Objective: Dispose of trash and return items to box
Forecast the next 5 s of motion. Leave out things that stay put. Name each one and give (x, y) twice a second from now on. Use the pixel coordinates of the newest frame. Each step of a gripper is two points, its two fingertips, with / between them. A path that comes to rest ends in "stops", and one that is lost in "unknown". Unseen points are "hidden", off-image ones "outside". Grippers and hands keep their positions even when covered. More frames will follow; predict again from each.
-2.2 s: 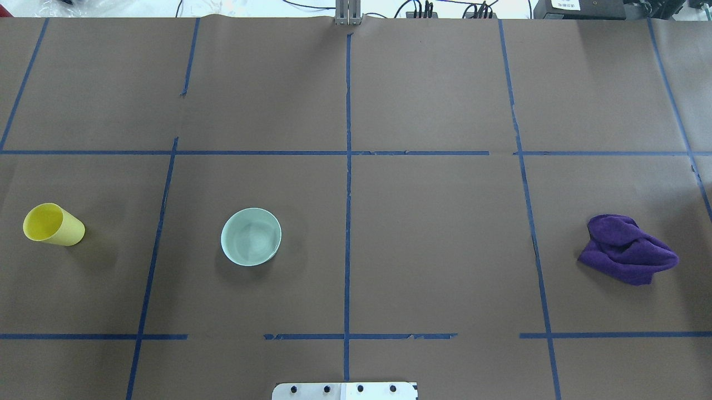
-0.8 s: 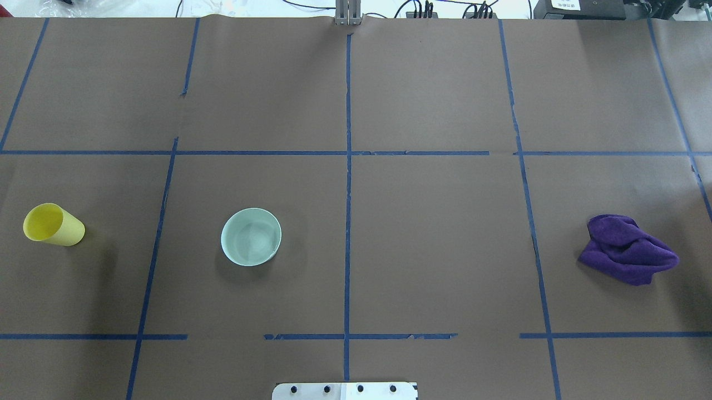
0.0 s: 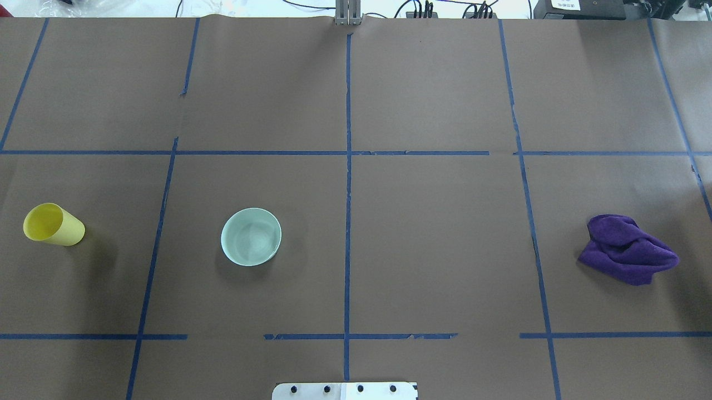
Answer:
yellow cup: (53, 226) (53, 226) (53, 226) (53, 224) (42, 219) (1, 216) hidden hidden hidden hidden hidden

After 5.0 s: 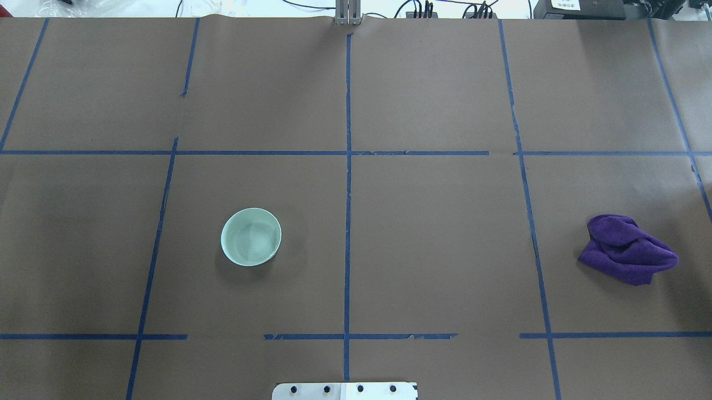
purple cloth: (626, 250) (626, 250) (626, 250) (626, 250) (631, 247) (652, 230) (673, 213) hidden hidden hidden hidden
right gripper: outside (706, 134)/(710, 142) (685, 174)/(690, 183) (661, 218)/(668, 227) (642, 252)/(651, 262) outside outside outside outside outside outside

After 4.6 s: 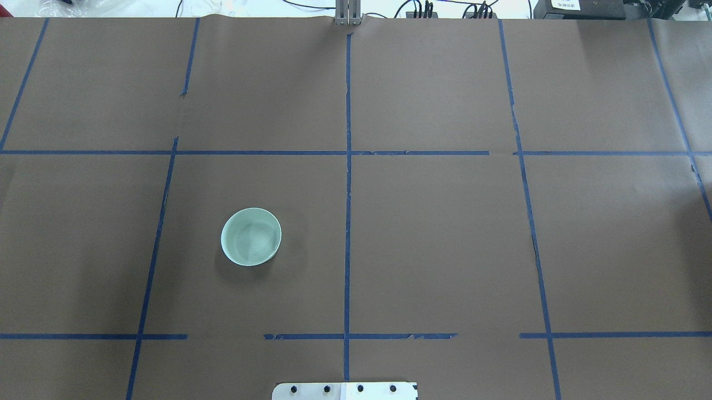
pale green bowl: (251, 237) (251, 237) (251, 237) (251, 237) (251, 237) (252, 234) (228, 217) (148, 178) (101, 156) hidden hidden
left gripper: outside (44, 138)/(32, 136) (156, 173)/(148, 169) (208, 204)/(200, 204) (250, 232)/(242, 236) (249, 238)/(241, 243) (215, 215)/(208, 218) (129, 176)/(121, 176) (78, 152)/(70, 151) outside outside

